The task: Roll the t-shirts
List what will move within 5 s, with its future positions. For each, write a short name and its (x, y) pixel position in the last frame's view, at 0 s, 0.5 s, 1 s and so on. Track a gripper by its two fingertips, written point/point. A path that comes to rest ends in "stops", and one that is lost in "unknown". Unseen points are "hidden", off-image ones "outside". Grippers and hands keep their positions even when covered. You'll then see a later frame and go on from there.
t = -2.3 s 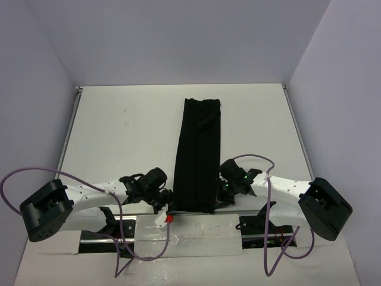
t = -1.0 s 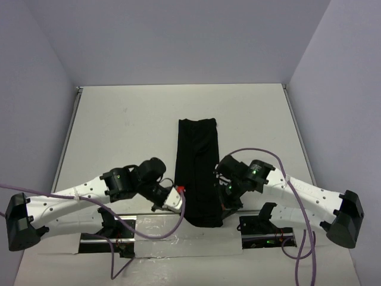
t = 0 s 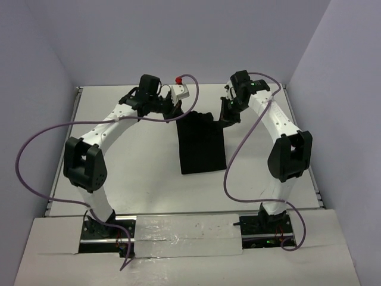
black t-shirt: (201, 144) (200, 134) (197, 130) (195, 126) (193, 124) (192, 124) (192, 124) (192, 124) (192, 133) (193, 149) (194, 160)
robot's left gripper: (186, 117)/(186, 117) (181, 106)/(181, 106) (177, 105)/(177, 105) (176, 104)/(176, 104) (168, 102)/(173, 106) (162, 87)/(171, 93) (184, 142)/(185, 155) (181, 142)/(182, 155) (181, 146)/(181, 146) (175, 170)/(175, 170) (174, 171)/(174, 171)
robot's right gripper: (218, 128)/(218, 128) (215, 116)/(215, 116) (209, 112)/(209, 112) (201, 108)/(205, 111) (207, 96)/(212, 101) (212, 112)/(217, 116) (214, 145)/(221, 149) (212, 142)/(219, 146) (215, 143)/(215, 143) (217, 181)/(217, 181) (215, 175)/(215, 175)

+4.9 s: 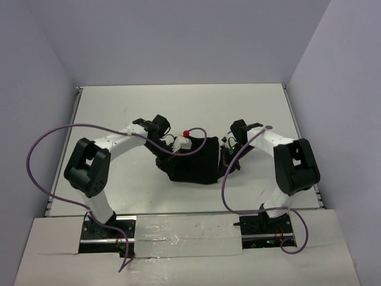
black t-shirt: (194, 160) (193, 159) (193, 159) (193, 157) (193, 157) (192, 155) (191, 154) (192, 154) (193, 153) (194, 152) (190, 155)
robot's left gripper: (174, 175)/(174, 175) (175, 174)/(175, 174) (174, 173)/(174, 173) (175, 170)/(175, 170) (175, 169)/(175, 170) (172, 152)/(175, 161) (178, 168)/(176, 182) (176, 160)/(174, 172) (179, 160)/(176, 173) (179, 167)/(179, 167) (175, 168)/(175, 168)
robot's right gripper: (216, 177)/(216, 177) (215, 169)/(219, 172) (207, 157)/(207, 157) (194, 169)/(194, 169) (197, 169)/(197, 169) (196, 166)/(196, 166) (194, 165)/(194, 165) (194, 166)/(194, 166) (195, 166)/(195, 166) (196, 166)/(196, 166) (200, 155)/(205, 153)

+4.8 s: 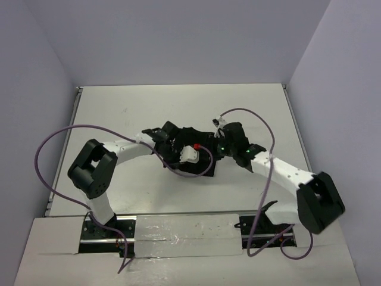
black t-shirt: (193, 152) (186, 161) (186, 163) (184, 169) (184, 173) (188, 173) (188, 173) (187, 173) (189, 172) (191, 169) (192, 168)
robot's left gripper: (178, 167)/(178, 167) (172, 176)/(172, 176) (173, 178)/(173, 178) (171, 178)/(171, 178) (168, 183)/(168, 184) (168, 156)/(169, 166) (171, 181)/(170, 196) (169, 181)/(169, 181) (172, 183)/(173, 185) (164, 173)/(167, 184) (172, 163)/(167, 186)
robot's right gripper: (197, 155)/(200, 155) (206, 171)/(212, 161) (200, 182)/(201, 170) (200, 177)/(200, 177) (201, 187)/(201, 187) (203, 184)/(203, 184) (203, 182)/(203, 182) (202, 181)/(202, 181) (205, 182)/(205, 182) (207, 180)/(207, 180) (206, 179)/(206, 179)

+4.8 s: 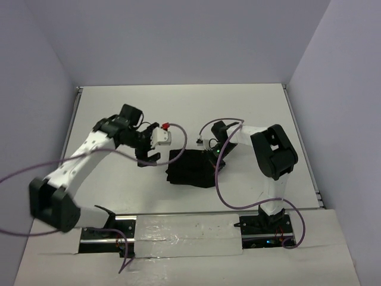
black t-shirt: (192, 168) (192, 168) (193, 166) (194, 165) (197, 165) (190, 181) (194, 184) (196, 184) (189, 174) stops
robot's left gripper: (157, 146)/(157, 165) (182, 178)/(174, 196) (177, 169)/(172, 186) (178, 160)/(175, 174) (180, 161)/(180, 161) (172, 184)/(172, 184) (180, 189)/(180, 189) (177, 187)/(178, 190) (163, 159)/(169, 167) (132, 124)/(148, 131) (96, 141)/(115, 139)
robot's right gripper: (206, 179)/(206, 179) (206, 179)/(206, 179) (205, 178)/(205, 178) (205, 178)/(205, 178) (205, 176)/(207, 175) (206, 165)/(211, 154) (207, 179)/(210, 167) (212, 177)/(213, 177) (202, 163)/(208, 157) (221, 131)/(239, 128) (249, 126)/(267, 134)

